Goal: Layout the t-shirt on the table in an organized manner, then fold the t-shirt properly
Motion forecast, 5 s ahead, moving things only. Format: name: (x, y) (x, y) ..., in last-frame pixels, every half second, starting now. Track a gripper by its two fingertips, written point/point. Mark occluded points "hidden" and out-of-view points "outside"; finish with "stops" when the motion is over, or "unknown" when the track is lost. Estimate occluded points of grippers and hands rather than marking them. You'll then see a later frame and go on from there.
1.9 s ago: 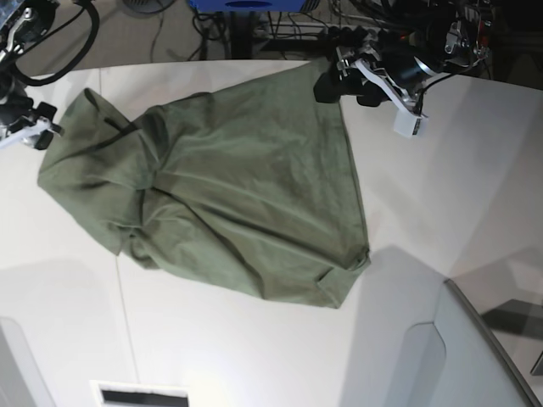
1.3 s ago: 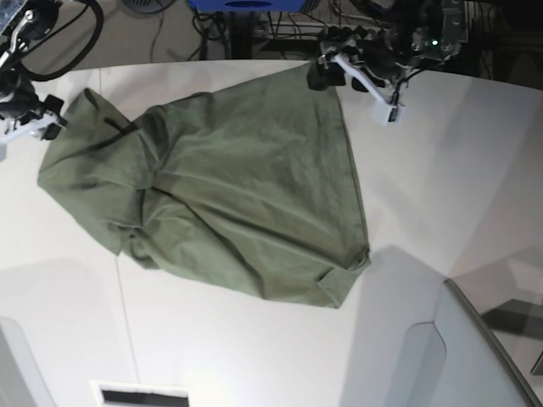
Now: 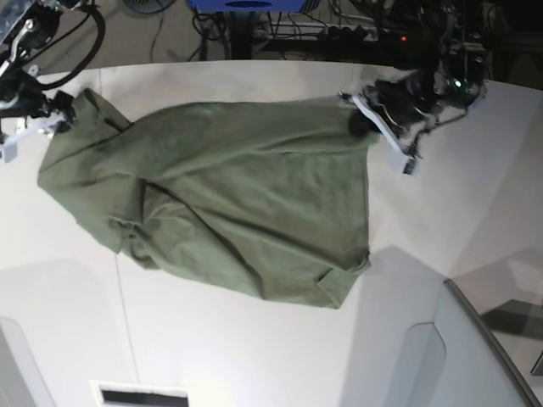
green t-shirt: (221, 193) (227, 196) (232, 199) (232, 200) (229, 201) (211, 215) (152, 368) (201, 383) (220, 298) (222, 283) (224, 268)
robot's left gripper: (354, 132)/(353, 132) (394, 164)/(394, 164) (395, 165)/(394, 165) (395, 166)/(394, 165) (424, 192)/(423, 192) (375, 186)/(374, 185) outside (397, 338)/(396, 338) (389, 228)/(388, 228) (393, 194)/(392, 193) (401, 184)/(400, 184)
robot's right gripper: (71, 134)/(50, 122) (97, 133)/(62, 123) (115, 126)/(83, 114) (101, 121)/(100, 121) (23, 143)/(23, 143) (52, 150)/(51, 150) outside (16, 340)/(15, 339) (69, 206)/(68, 206) (75, 167)/(74, 167) (74, 142)/(73, 141)

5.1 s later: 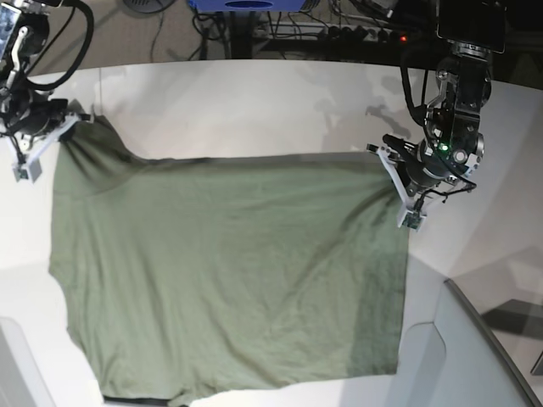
green t-shirt: (224, 265) (226, 251) (227, 246) (227, 247) (226, 249) (225, 249) (224, 248) (214, 238) (210, 234) stops
robot's left gripper: (402, 185)/(401, 185) (415, 165)/(415, 165) (415, 162)/(414, 162) (434, 162)/(394, 143) (417, 198)/(417, 198) (419, 193)/(419, 193) (419, 194)/(419, 194) (411, 180)/(411, 180) (386, 187)/(386, 187) (386, 162)/(386, 162) (389, 155)/(389, 155)
robot's right gripper: (74, 140)/(73, 139) (77, 118)/(76, 118) (77, 113)/(76, 113) (81, 111)/(54, 106) (67, 192)/(66, 192) (81, 176)/(81, 176) (63, 162)/(63, 162) (44, 150)/(43, 150) (30, 176)/(30, 176) (136, 125)/(135, 125) (155, 113)/(154, 113)

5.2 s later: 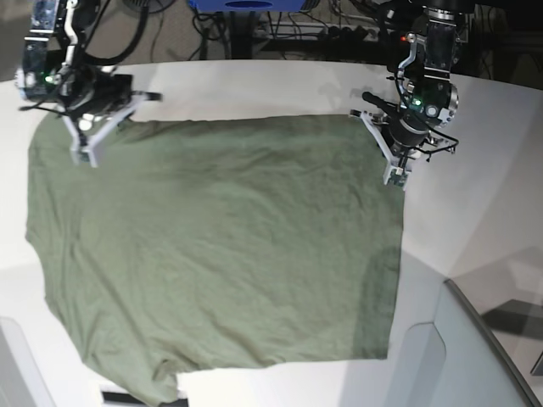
robot's left gripper: (389, 155)/(389, 155) (389, 156)/(389, 156) (385, 161)/(385, 161) (369, 167)/(369, 167) (396, 164)/(396, 164) (405, 144)/(405, 144) (365, 177)/(365, 177) (374, 147)/(374, 147) (390, 153)/(390, 153) (425, 197)/(425, 197) (468, 153)/(468, 153)
robot's right gripper: (132, 116)/(130, 116) (102, 121)/(81, 115) (83, 146)/(62, 141) (60, 164)/(60, 164) (49, 170)/(49, 170) (56, 162)/(55, 162) (48, 181)/(47, 181) (43, 165)/(43, 165) (68, 129)/(67, 129) (33, 178)/(33, 178) (27, 190)/(27, 190)

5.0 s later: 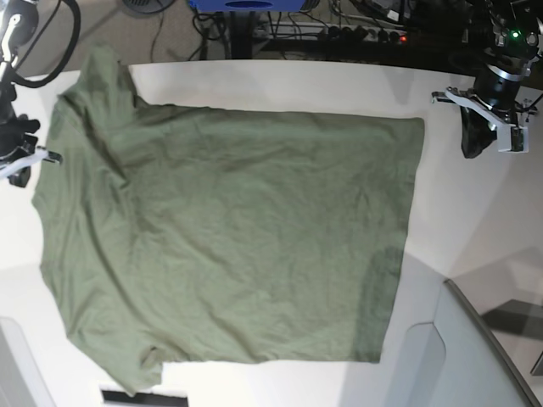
robot's left gripper: (468, 153)/(468, 153) (456, 117)/(456, 117) (456, 127)/(456, 127) (455, 128)/(455, 128) (454, 135)/(454, 135) (456, 142)/(456, 142) (456, 144)/(456, 144) (456, 144)/(456, 144) (458, 145)/(458, 145) (457, 144)/(457, 144) (424, 138)/(424, 138)
robot's right gripper: (27, 190)/(27, 190) (50, 156)/(49, 155) (56, 159)/(56, 159) (10, 150)/(5, 146) (93, 208)/(78, 202) (67, 125)/(47, 112) (75, 109)/(57, 96) (84, 104)/(66, 91) (92, 108)/(75, 94) (94, 103)/(77, 89) (37, 125)/(20, 115)

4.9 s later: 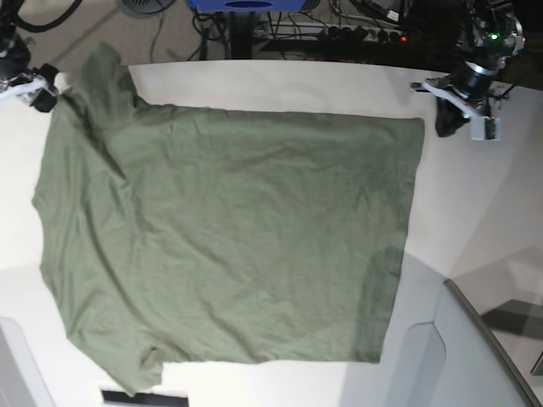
robot's left gripper: (435, 134)/(435, 134) (447, 111)/(447, 111) (453, 86)/(452, 86) (452, 88)/(452, 88) (448, 107)/(448, 107) (440, 108)/(402, 106) (430, 119)/(396, 123) (450, 117)/(418, 125) (426, 131)/(393, 137) (403, 141)/(376, 144) (393, 138)/(384, 139)
robot's right gripper: (47, 116)/(31, 105) (93, 192)/(67, 192) (147, 290)/(147, 290) (129, 186)/(128, 186) (109, 174)/(108, 174) (79, 179)/(54, 159) (68, 164)/(42, 144) (52, 150)/(27, 131) (53, 143)/(28, 125) (51, 138)/(32, 116) (67, 149)/(46, 129)

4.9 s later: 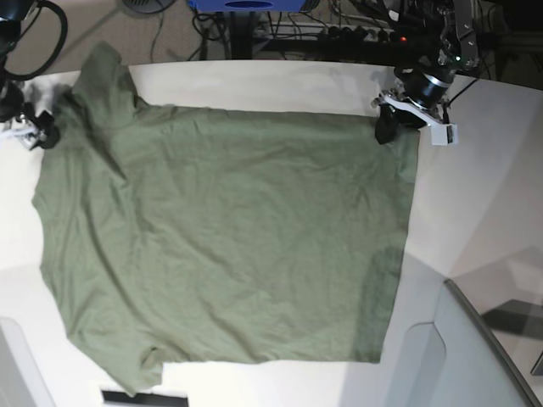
green t-shirt: (217, 227) (217, 227) (217, 227) (215, 225) (214, 221) (221, 213) (223, 216) (217, 231) (216, 240) stops
robot's left gripper: (394, 138)/(383, 140) (389, 137)/(388, 137) (389, 137)/(388, 137) (395, 147)/(395, 147) (396, 145)/(395, 145) (414, 131)/(414, 131) (412, 138)/(411, 138) (410, 174)/(409, 174) (405, 180)/(404, 180) (402, 188)/(401, 188) (435, 199)/(403, 202)
robot's right gripper: (61, 147)/(40, 126) (69, 143)/(56, 129) (68, 132)/(68, 131) (48, 139)/(47, 138) (43, 154)/(42, 153) (44, 140)/(43, 139) (41, 166)/(40, 165) (43, 195)/(42, 194) (48, 195)/(47, 194) (48, 212)/(43, 208) (48, 226)/(25, 212)

